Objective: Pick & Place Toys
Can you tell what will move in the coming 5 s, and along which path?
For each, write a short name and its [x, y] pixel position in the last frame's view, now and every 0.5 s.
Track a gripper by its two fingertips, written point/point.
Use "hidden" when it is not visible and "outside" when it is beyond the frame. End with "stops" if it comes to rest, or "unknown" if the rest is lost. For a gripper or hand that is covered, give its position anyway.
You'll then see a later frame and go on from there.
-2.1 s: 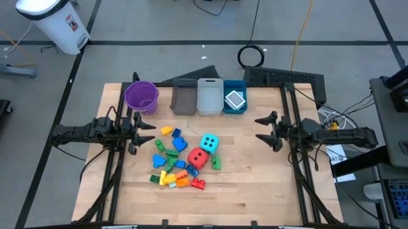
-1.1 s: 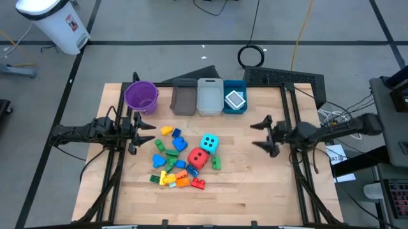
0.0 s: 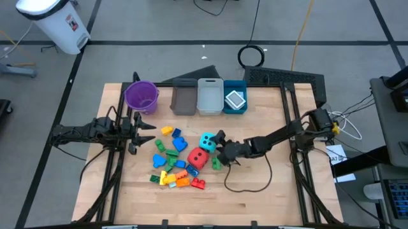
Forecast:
cyan foam die: [208, 142] [206, 141] [205, 135] [205, 113] [209, 95] [210, 91] stops
robot's right gripper: [215, 148]/[209, 140] [213, 145]/[211, 141] [210, 141]/[209, 137] [211, 117]/[213, 113] [214, 97]/[215, 93] [213, 96]/[213, 92] [214, 92]/[215, 88] [213, 92]/[214, 87] [213, 93]/[214, 86] [211, 95]/[213, 88] [206, 108]/[208, 100]

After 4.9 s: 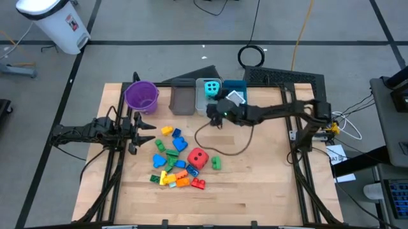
robot's left gripper: [156, 128]/[155, 137] [156, 128]/[155, 137] [156, 128]/[155, 137] [156, 128]/[155, 136] [154, 122]/[152, 128] [176, 137]/[174, 144] [200, 150]/[199, 164] [201, 156]/[197, 172] [201, 155]/[196, 168] [198, 151]/[193, 164] [198, 151]/[195, 159]
robot's right gripper: [207, 103]/[209, 96] [220, 137]/[220, 128] [249, 138]/[249, 131] [256, 143]/[254, 136] stops

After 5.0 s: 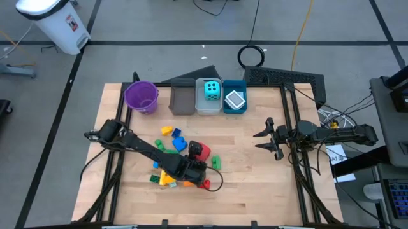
red foam die: [201, 153] [207, 137] [211, 105] [210, 101] [211, 104] stops
robot's left gripper: [198, 151]/[195, 159] [206, 136]/[205, 143] [210, 104]/[210, 112] [207, 92]/[209, 100] [212, 99]/[213, 107] [212, 98]/[213, 108] [211, 96]/[212, 106] [199, 91]/[202, 104] [188, 106]/[188, 120] [181, 116]/[181, 129] [156, 114]/[158, 126]

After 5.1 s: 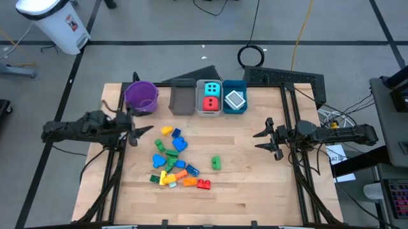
green toy brick: [216, 163] [216, 163] [216, 163] [216, 163] [214, 159] [209, 151] [212, 153] [217, 155] [219, 155] [224, 159] [230, 151]
robot's right gripper: [256, 145]/[254, 137] [258, 142]/[256, 135] [248, 147]/[247, 139] [230, 181]/[225, 171] [220, 175]/[218, 165] [213, 154]/[215, 145] [205, 158]/[206, 148] [220, 162]/[219, 152] [218, 167]/[218, 157] [227, 167]/[226, 159] [234, 153]/[234, 146]

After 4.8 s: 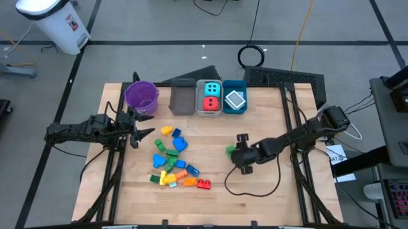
green toy brick: [231, 152] [229, 150] [227, 148] [226, 149] [227, 152] [227, 154] [226, 154] [212, 144] [208, 138] [208, 134] [207, 133]
robot's left gripper: [154, 118]/[155, 128] [154, 118]/[155, 128] [154, 118]/[155, 128] [154, 118]/[155, 128] [154, 118]/[155, 128] [154, 118]/[155, 128] [155, 118]/[155, 129] [165, 119]/[166, 129] [183, 122]/[185, 132] [207, 128]/[208, 140] [207, 131]/[208, 143]
robot's right gripper: [235, 157]/[234, 150] [229, 154]/[232, 146] [227, 151]/[231, 141] [229, 162]/[227, 152] [226, 162]/[226, 151] [227, 161]/[228, 152] [228, 159]/[228, 153] [211, 149]/[211, 143] [207, 142]/[207, 136] [208, 137]/[207, 131] [207, 141]/[206, 134]

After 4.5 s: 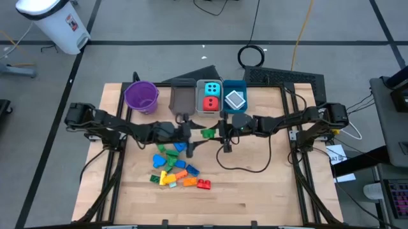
green toy brick: [208, 134] [207, 133] [206, 131] [205, 130] [197, 117] [188, 104] stops
red toy brick: [203, 184] [203, 184] [203, 184] [203, 184] [203, 184] [203, 184] [203, 184] [203, 184] [203, 184] [203, 183] [208, 156]
dark blue toy brick: [192, 170] [192, 170] [192, 170] [192, 170] [192, 170] [192, 170] [192, 170] [192, 170] [192, 170] [192, 170] [188, 162]
robot's left gripper: [207, 128]/[208, 140] [207, 131]/[208, 143] [208, 130]/[209, 142] [205, 124]/[207, 131] [183, 92]/[189, 95] [181, 88]/[191, 93] [184, 99]/[194, 108] [184, 104]/[193, 116] [181, 98]/[192, 108] [185, 107]/[194, 119] [186, 111]/[195, 123]
robot's right gripper: [208, 137]/[207, 131] [207, 141]/[206, 134] [207, 141]/[207, 134] [210, 137]/[210, 128] [222, 127]/[223, 117] [222, 128]/[223, 118] [221, 130]/[223, 120] [210, 164]/[207, 154] [214, 197]/[208, 192] [206, 192]/[203, 188] [208, 167]/[207, 162]

